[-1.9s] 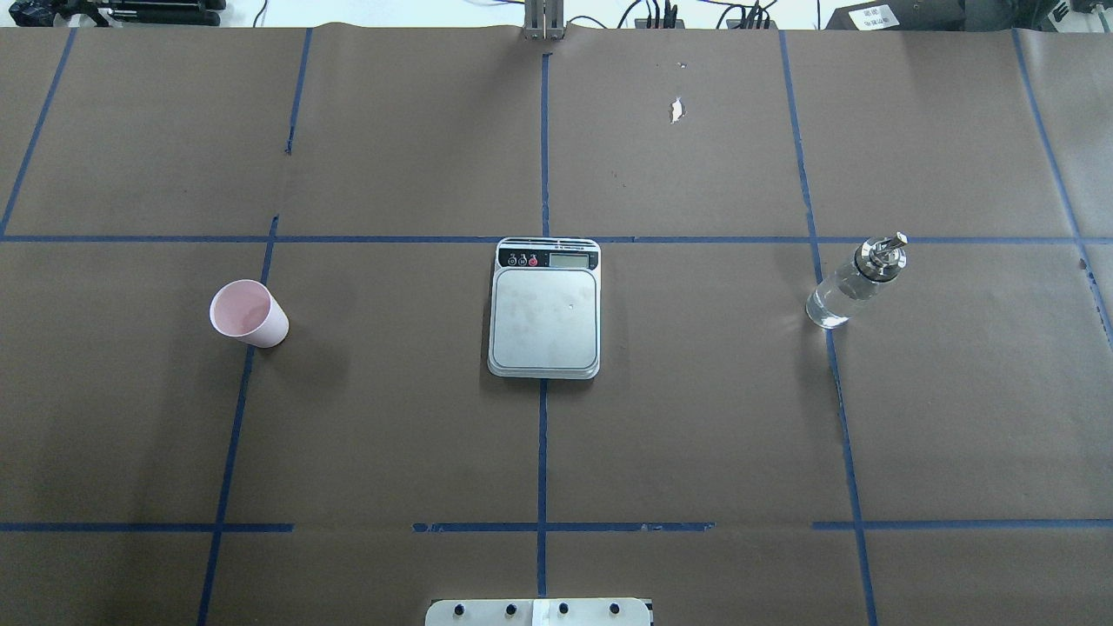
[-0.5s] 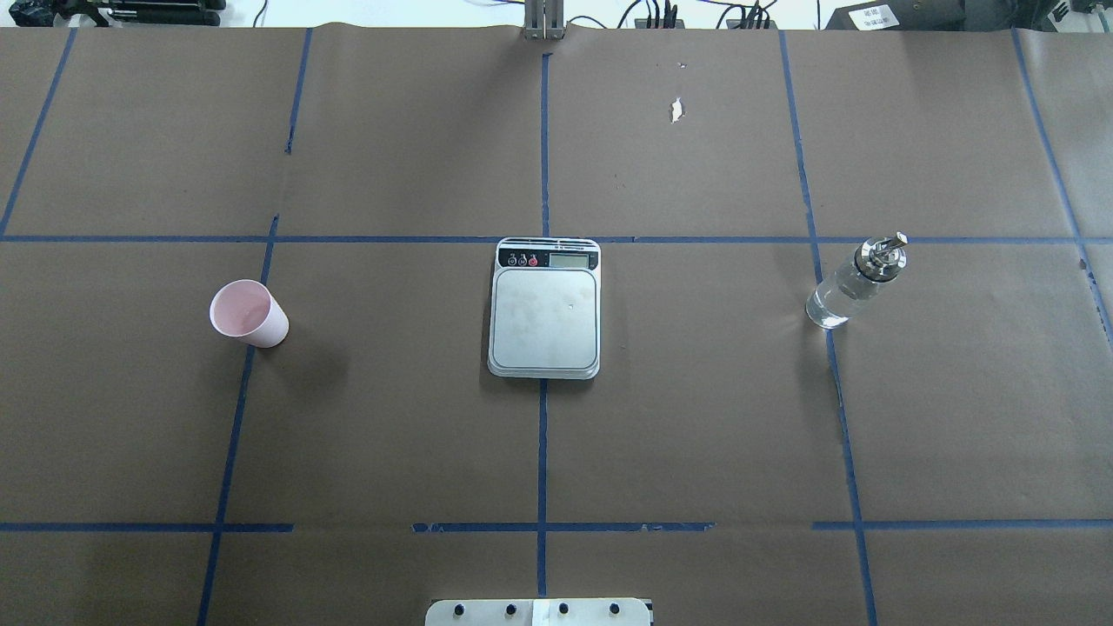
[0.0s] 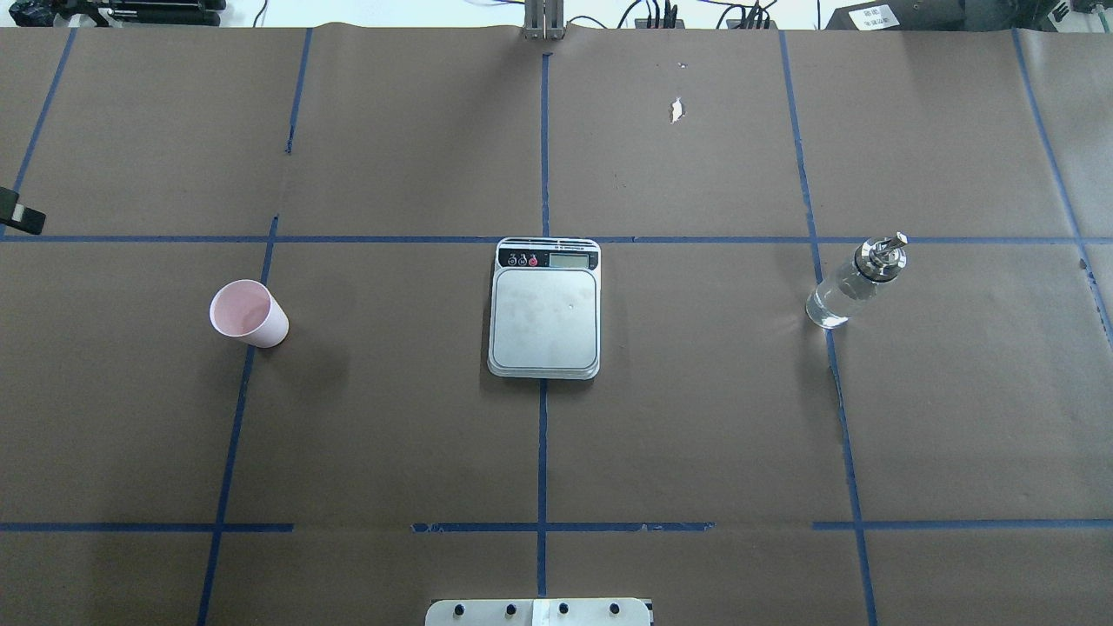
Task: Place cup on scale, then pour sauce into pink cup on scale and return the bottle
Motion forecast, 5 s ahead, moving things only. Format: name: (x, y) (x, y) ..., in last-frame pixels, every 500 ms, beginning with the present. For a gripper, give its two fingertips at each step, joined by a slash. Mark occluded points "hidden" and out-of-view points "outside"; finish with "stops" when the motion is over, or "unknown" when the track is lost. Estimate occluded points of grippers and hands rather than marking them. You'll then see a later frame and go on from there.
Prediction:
pink cup: (250, 313) (250, 313) (250, 313) (250, 313) (250, 313) (250, 313) (250, 313) (253, 314) (260, 309) (300, 285) (415, 253)
robot's left gripper: outside/(31, 223) (83, 286)/(156, 274) (141, 302)/(211, 286) (151, 301)/(219, 286) (170, 305)/(237, 292) (177, 317)/(244, 306) (185, 326)/(248, 317) (210, 326)/(234, 322) (225, 320)/(228, 320) (273, 288)/(275, 288) (378, 257)/(381, 256)

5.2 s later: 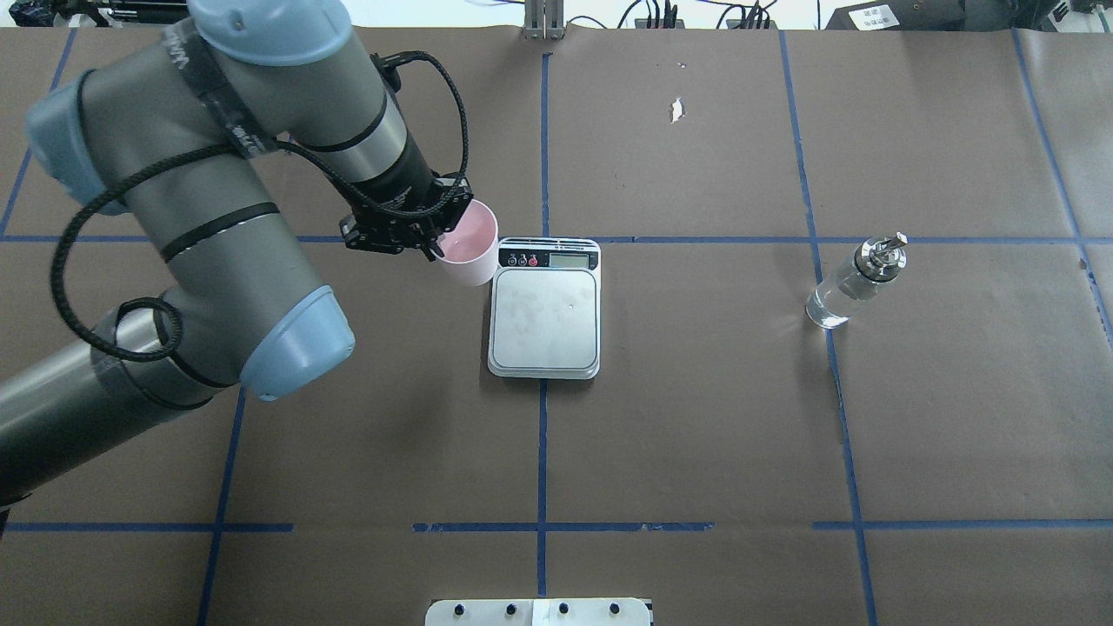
pink cup: (466, 242) (504, 267) (542, 293) stops
robot's left gripper: (426, 253)/(428, 252) (511, 272)/(513, 271) (521, 304)/(523, 303) (517, 309)/(519, 308) (507, 312)/(525, 303) (479, 301)/(541, 273) (398, 288)/(475, 267) (320, 274)/(400, 260) (291, 254)/(373, 241) (271, 249)/(353, 237) (256, 248)/(338, 240)
robot's right gripper: outside outside outside outside outside outside outside outside (1018, 314)/(1093, 329) (930, 360)/(1005, 370) (868, 374)/(935, 376)

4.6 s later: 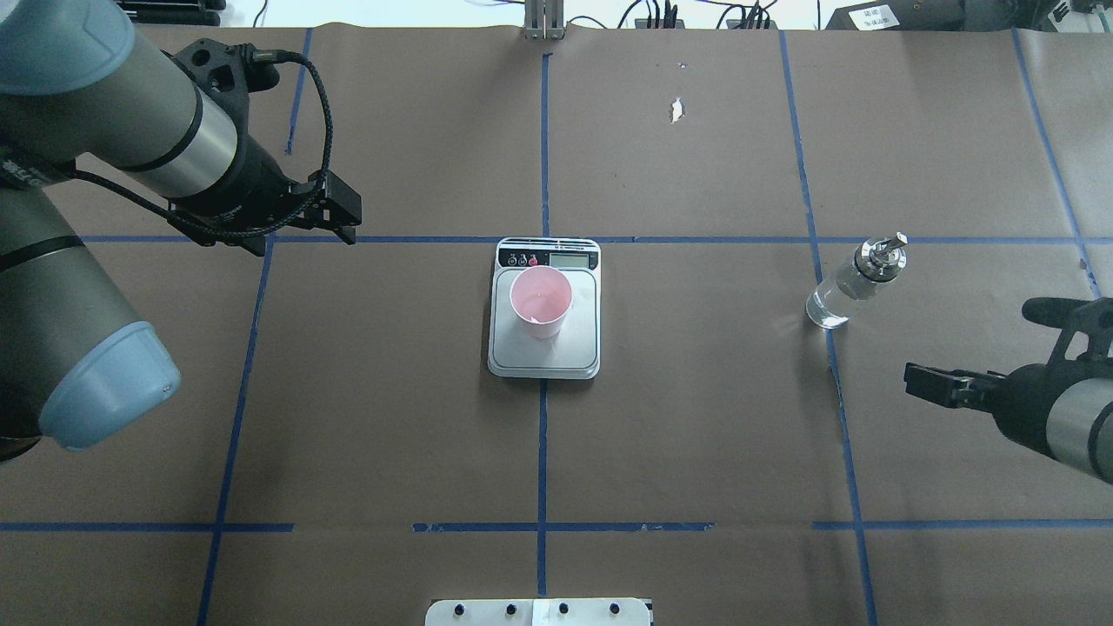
robot's right gripper: (909, 370)/(983, 377) (862, 370)/(928, 371) (838, 356)/(905, 351) (829, 349)/(895, 341) (842, 337)/(910, 330) (817, 317)/(883, 310) (820, 308)/(885, 298) (818, 304)/(883, 294) (813, 297)/(876, 288) stops

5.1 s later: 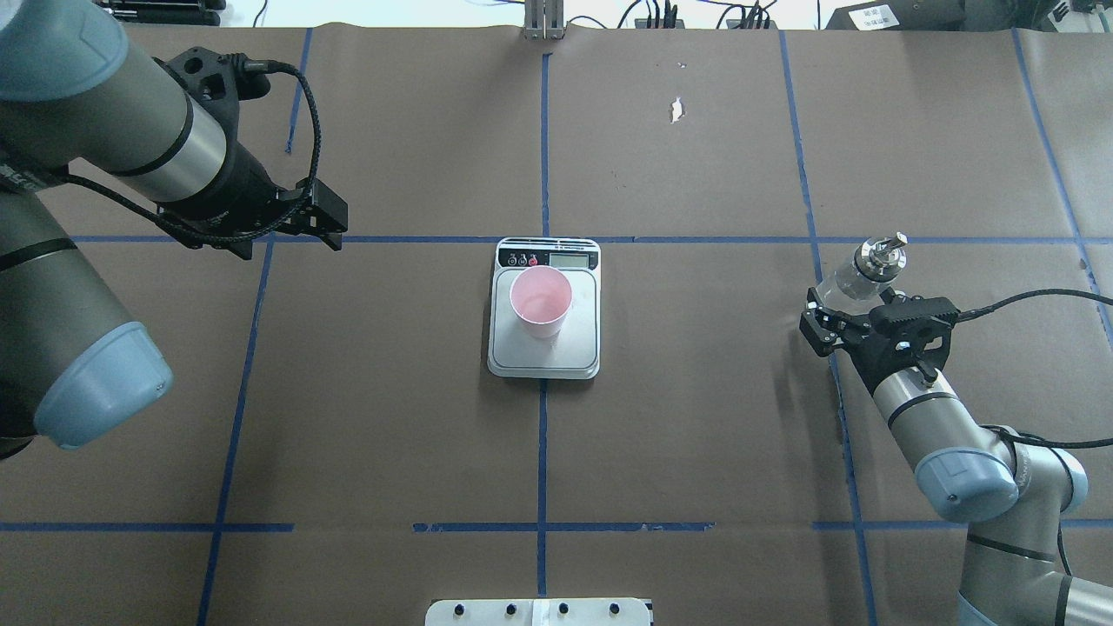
clear glass bottle with metal spout: (856, 283) (856, 270) (855, 255) (845, 232) (821, 209) (784, 193) (745, 179) (723, 195) (705, 213) (683, 225) (674, 230)
robot's left gripper: (253, 250)/(335, 242) (253, 250)/(335, 242) (250, 245)/(332, 237) (241, 235)/(324, 226) (233, 224)/(316, 216) (150, 163)/(235, 169) outside/(82, 130) outside outside outside outside
robot's right gripper: (811, 290)/(874, 282) (819, 279)/(864, 273) (814, 259)/(859, 252) (798, 244)/(845, 234) (775, 222)/(825, 208) (759, 209)/(810, 189) (726, 196)/(776, 172) (716, 207)/(763, 179) (702, 223)/(744, 193) (681, 232)/(717, 203) (680, 233)/(709, 205)

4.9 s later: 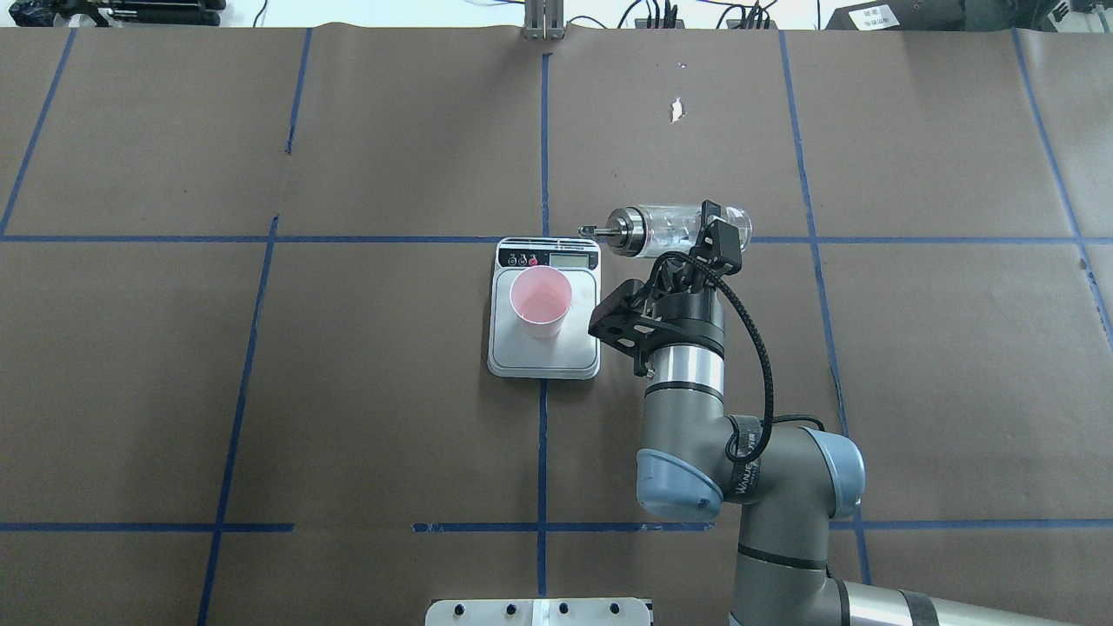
robot's right gripper: (678, 233)/(708, 206) (691, 224)/(709, 196) (698, 216)/(705, 189) (690, 210)/(692, 183) (688, 213)/(689, 187) (690, 215)/(692, 190) (689, 220)/(691, 195) (687, 226)/(693, 203) (683, 232)/(693, 208) (673, 240)/(692, 215) (665, 244)/(695, 220)

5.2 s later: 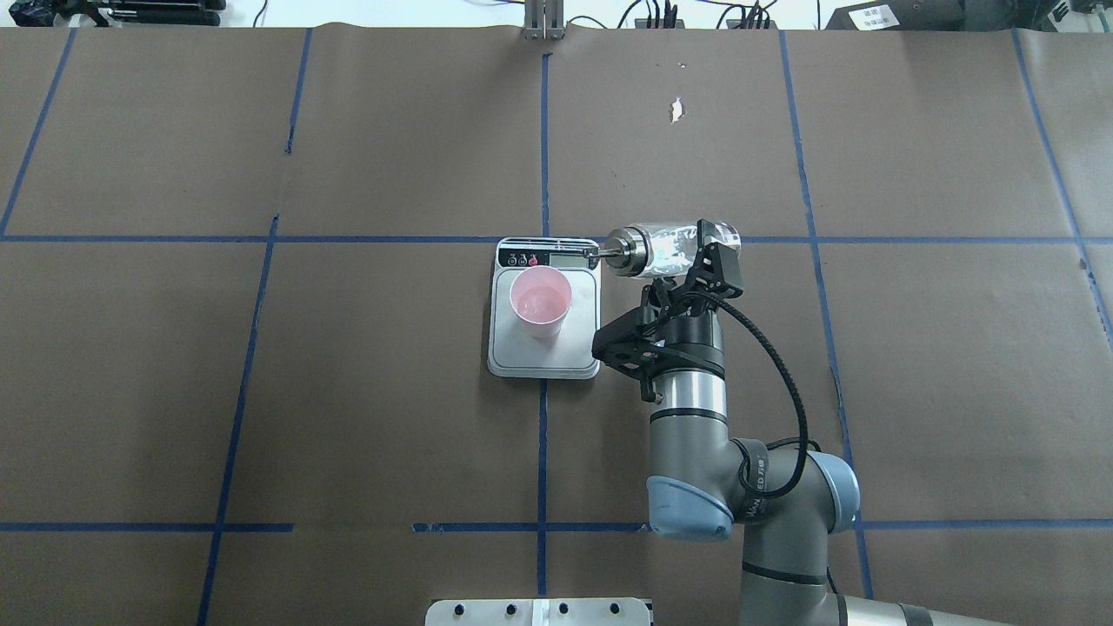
clear glass bottle with metal spout: (670, 249) (705, 250) (773, 255) (818, 260) (839, 263) (856, 257) (863, 252) (862, 257) (859, 263) stops
robot's right gripper: (669, 247)/(704, 224) (697, 247)/(741, 226) (763, 253)/(813, 236) (780, 264)/(830, 254) (804, 270)/(853, 264) (814, 265)/(862, 262) (823, 264)/(870, 262) (822, 271)/(869, 269) (817, 276)/(863, 274) stops

